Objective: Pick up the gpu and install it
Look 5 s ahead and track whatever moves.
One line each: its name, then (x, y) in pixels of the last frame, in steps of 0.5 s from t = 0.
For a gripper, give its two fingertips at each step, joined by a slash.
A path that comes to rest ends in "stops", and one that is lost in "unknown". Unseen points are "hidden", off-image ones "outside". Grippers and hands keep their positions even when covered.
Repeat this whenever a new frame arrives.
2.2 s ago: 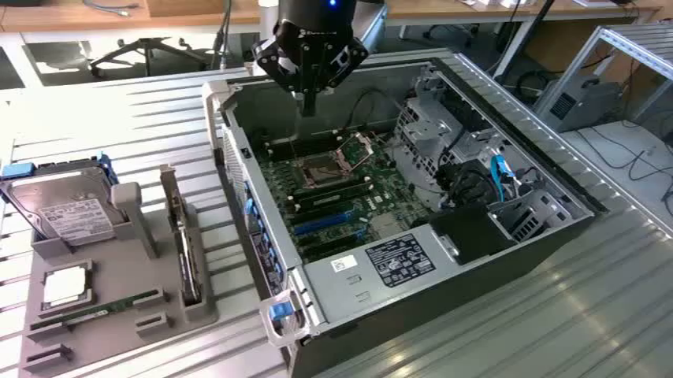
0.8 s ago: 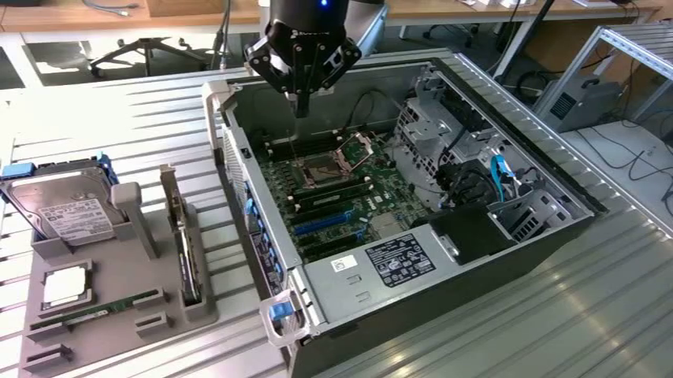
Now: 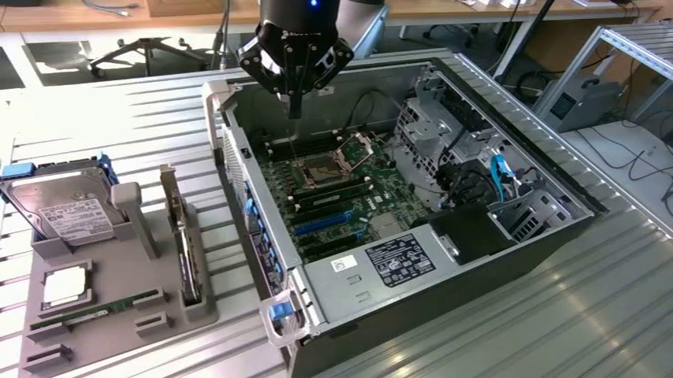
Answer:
gripper: (294, 113)/(293, 113) (292, 113)/(291, 113) (290, 113)/(289, 114) (288, 114)/(288, 114) (287, 114)/(287, 114) (285, 114)/(285, 114) (284, 114)/(283, 115) (282, 115)/(282, 115) stops

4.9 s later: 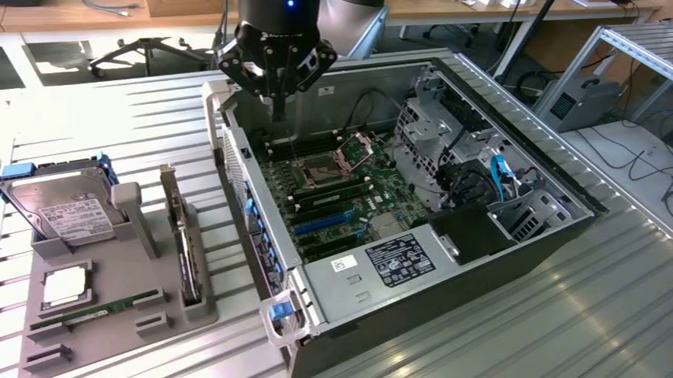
gripper: (278, 115)/(278, 115) (276, 116)/(276, 116) (275, 116)/(274, 116) (273, 116)/(272, 116) (271, 117)/(270, 117) (269, 117)/(269, 117) (267, 117)/(267, 117) (265, 118)/(264, 118) (263, 118)/(262, 118) stops

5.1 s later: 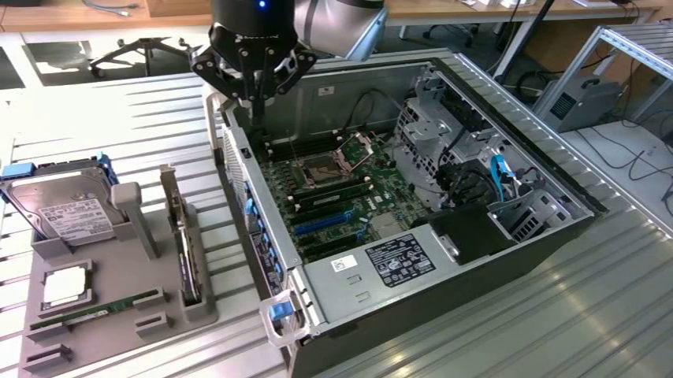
gripper: (259, 119)/(258, 119) (257, 119)/(256, 119) (255, 119)/(254, 119) (253, 120)/(253, 120) (252, 120)/(251, 120) (250, 120)/(250, 120) (248, 120)/(248, 120) (246, 121)/(246, 121) (245, 121)/(244, 121) stops

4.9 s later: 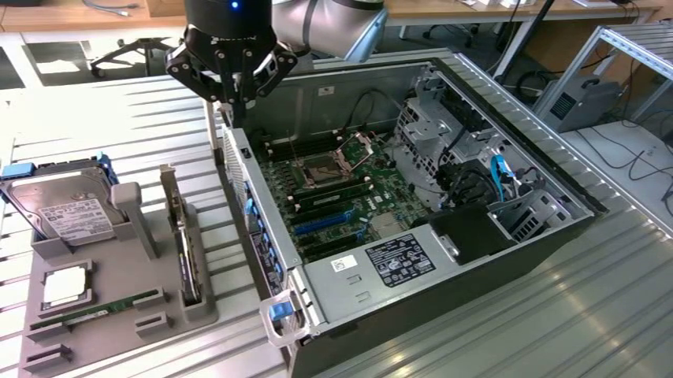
gripper: (241, 122)/(240, 122) (239, 122)/(238, 122) (236, 122)/(236, 122) (233, 123)/(233, 123) (231, 123)/(230, 123) (228, 124)/(228, 124) (226, 124)/(225, 124) (223, 125)/(223, 125) (219, 125)/(219, 125) stops

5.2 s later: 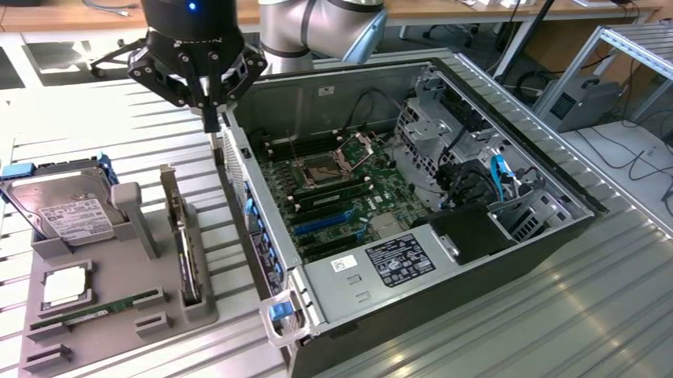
gripper: (214, 126)/(213, 126) (210, 127)/(209, 127) (205, 128)/(205, 128) (199, 129)/(199, 129) (196, 129)/(195, 129) (193, 130)/(193, 130) (190, 130)/(189, 130) (186, 131)/(186, 131) (183, 131)/(183, 131) (180, 132)/(179, 132) (175, 133)/(174, 133)

